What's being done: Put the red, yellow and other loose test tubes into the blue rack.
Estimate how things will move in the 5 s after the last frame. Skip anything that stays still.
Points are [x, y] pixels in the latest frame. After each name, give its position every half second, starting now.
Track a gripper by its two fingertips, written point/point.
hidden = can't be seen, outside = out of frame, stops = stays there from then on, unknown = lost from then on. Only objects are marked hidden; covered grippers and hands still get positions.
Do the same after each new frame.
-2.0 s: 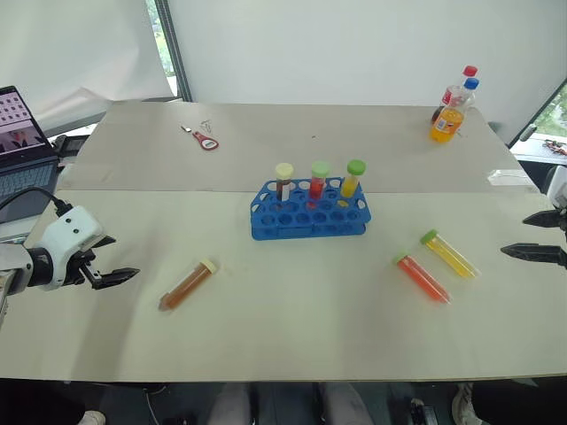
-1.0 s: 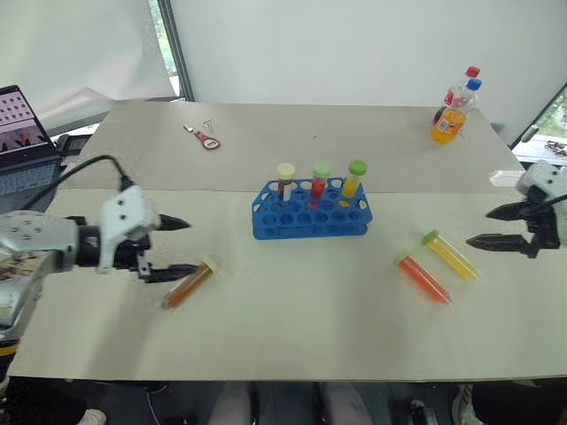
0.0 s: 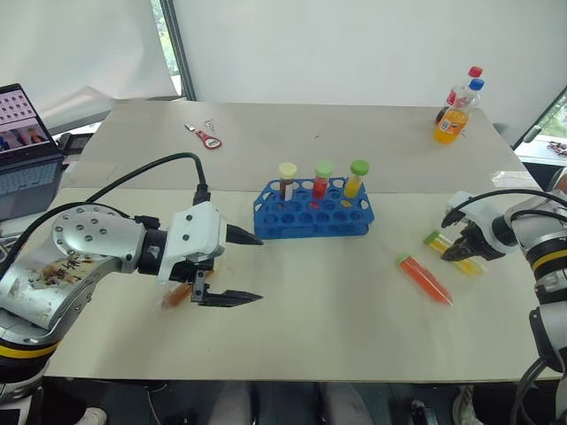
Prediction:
yellow test tube with green cap: [455, 255] [384, 192] [366, 189] [356, 192] [354, 202] [357, 207] [357, 207] [357, 207] [357, 207] hidden hidden
red test tube with green cap: [424, 279] [424, 279] [424, 279] [420, 280] [420, 279] [422, 278] [423, 278] [414, 273] [362, 242] [339, 213] [319, 190]
left gripper: [263, 297]/[264, 243] [258, 264]/[246, 216] [263, 266]/[251, 219] [269, 266]/[255, 219] [272, 260]/[257, 213] [272, 270]/[260, 224] [268, 313]/[270, 260] [274, 316]/[273, 262] [265, 287]/[255, 240] [263, 277]/[250, 232] [262, 268]/[246, 226]
right gripper: [440, 258]/[455, 241] [369, 197]/[386, 186] [353, 189]/[372, 182] [343, 190]/[362, 185] [343, 204]/[367, 197] [376, 236]/[404, 218] [408, 270]/[423, 247] [400, 277]/[411, 261] [351, 247]/[363, 232] [328, 215]/[344, 204] [308, 188]/[327, 182]

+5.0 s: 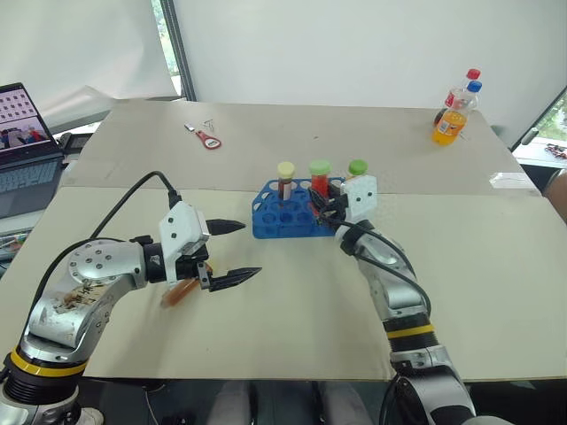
yellow test tube with green cap: hidden [357, 207] [357, 207] [357, 207] [360, 207] [365, 208] stops
red test tube with green cap: [319, 190] [320, 204] [320, 207] [320, 207] [323, 207] [328, 207] stops
brown test tube with cream cap: [188, 285] [188, 285] [188, 285] [188, 285] [200, 265] [221, 231] [263, 196] [296, 190] [303, 193] [300, 199] [296, 205]
left gripper: [262, 268]/[246, 226] [267, 244]/[246, 206] [240, 243]/[220, 206] [213, 268]/[199, 235] [219, 261]/[207, 232] [240, 227]/[228, 205] [283, 189]/[268, 174] [314, 179]/[298, 169] [322, 186]/[304, 173] [319, 203]/[298, 182] [316, 220]/[291, 191]
right gripper: [308, 188]/[327, 182] [302, 199]/[330, 193] [312, 221]/[340, 205] [324, 265]/[338, 236] [329, 281]/[336, 245] [337, 275]/[347, 238] [346, 274]/[358, 235] [353, 271]/[373, 235] [360, 262]/[382, 229] [367, 246]/[394, 217] [374, 229]/[405, 205]

